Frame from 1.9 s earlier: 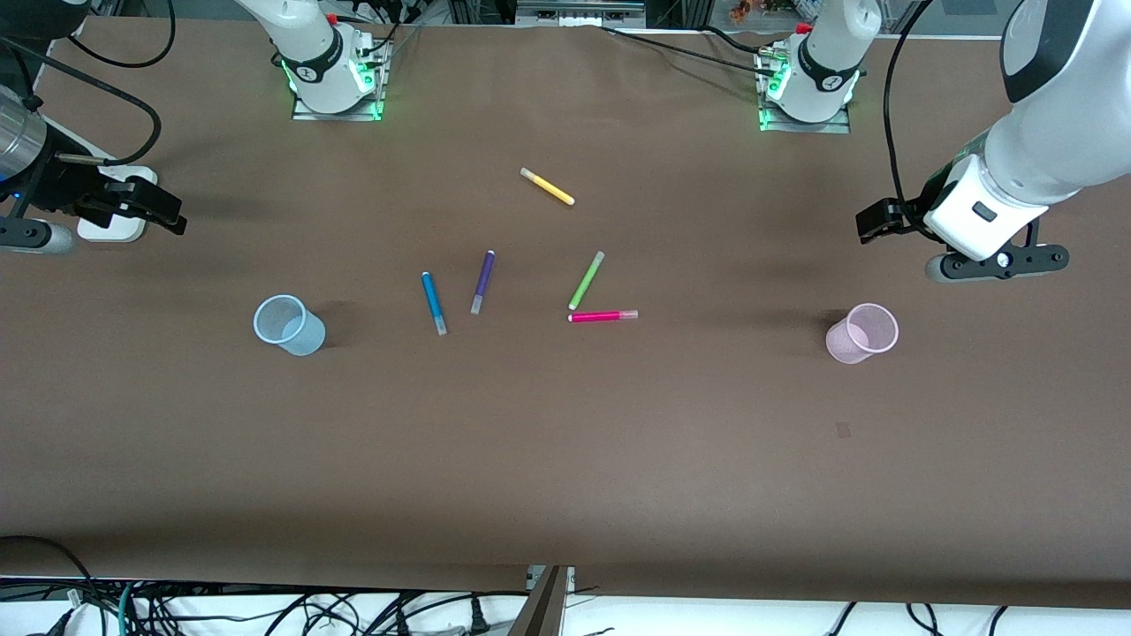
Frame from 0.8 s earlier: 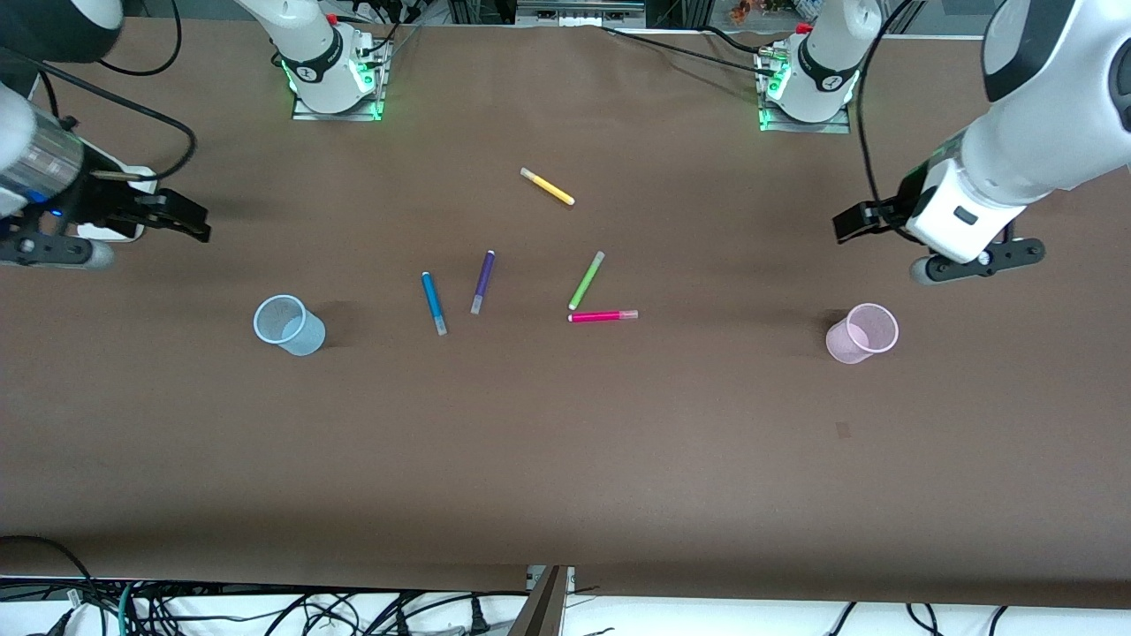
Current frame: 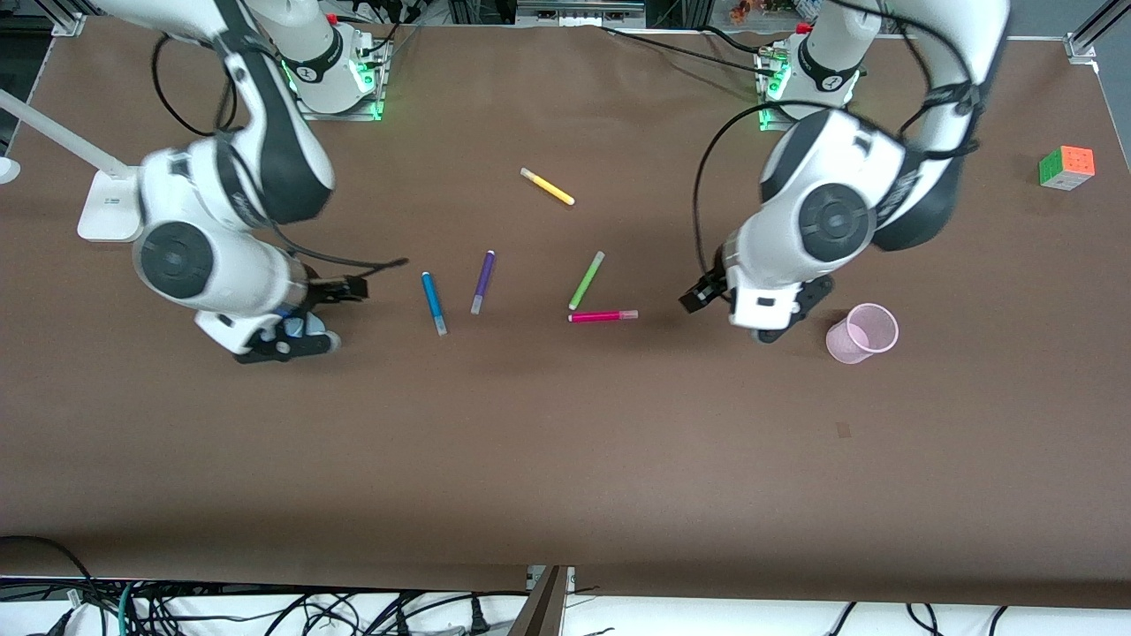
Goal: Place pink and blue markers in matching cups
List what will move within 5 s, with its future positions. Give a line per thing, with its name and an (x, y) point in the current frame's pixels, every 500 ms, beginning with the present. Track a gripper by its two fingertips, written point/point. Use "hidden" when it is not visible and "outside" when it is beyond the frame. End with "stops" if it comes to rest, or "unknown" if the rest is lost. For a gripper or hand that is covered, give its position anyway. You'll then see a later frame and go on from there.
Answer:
pink marker: (603, 316) (603, 316) (603, 316) (603, 316) (601, 325) (656, 324) (732, 318) (791, 318) (848, 304) (864, 305) (866, 310)
blue marker: (433, 302) (433, 302) (433, 302) (433, 302) (430, 302) hidden hidden hidden (308, 337) (296, 327) (293, 323)
robot's left gripper: (689, 296)/(730, 261) (611, 320)/(634, 278) (607, 330)/(618, 287) (609, 344)/(616, 304) (613, 334)/(615, 326) (642, 345)/(644, 336) (739, 328)/(742, 318) (799, 331)/(801, 321) (852, 315)/(855, 306) (867, 318)/(870, 310) (865, 323)/(868, 315)
robot's right gripper: (300, 303)/(356, 297) (371, 336)/(420, 326) (400, 340)/(446, 328) (412, 341)/(452, 330) (423, 338)/(444, 332) (431, 339)/(439, 337) (400, 355)/(408, 350) (351, 359)/(357, 351) (319, 351)/(323, 342) (302, 336)/(303, 327) (304, 325)/(305, 316)

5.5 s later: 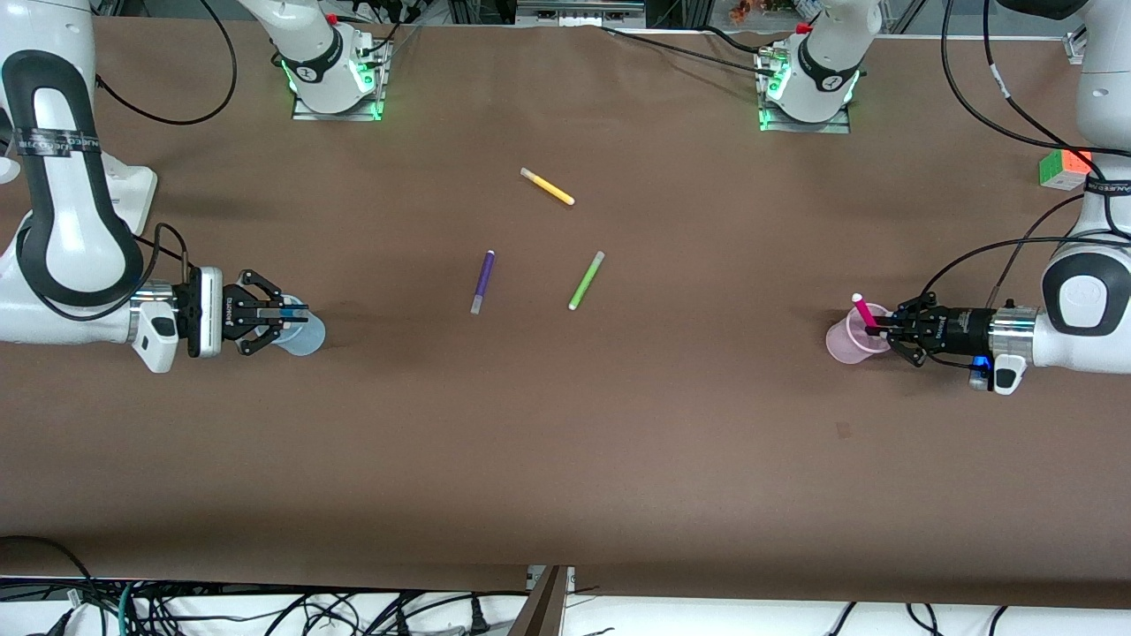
robot's left gripper: (867, 330)/(869, 322) (869, 344)/(878, 311) (893, 349)/(905, 303) (896, 307)/(916, 249) (864, 281)/(896, 224) (783, 249)/(841, 212) (843, 257)/(914, 249) (850, 257)/(922, 255) (896, 238)/(967, 239) (902, 206)/(975, 207) (903, 215)/(975, 214)
robot's right gripper: (306, 318)/(306, 308) (296, 327)/(298, 298) (266, 343)/(284, 295) (229, 338)/(272, 309) (188, 295)/(247, 286) (149, 250)/(214, 242) (104, 213)/(174, 209) stops

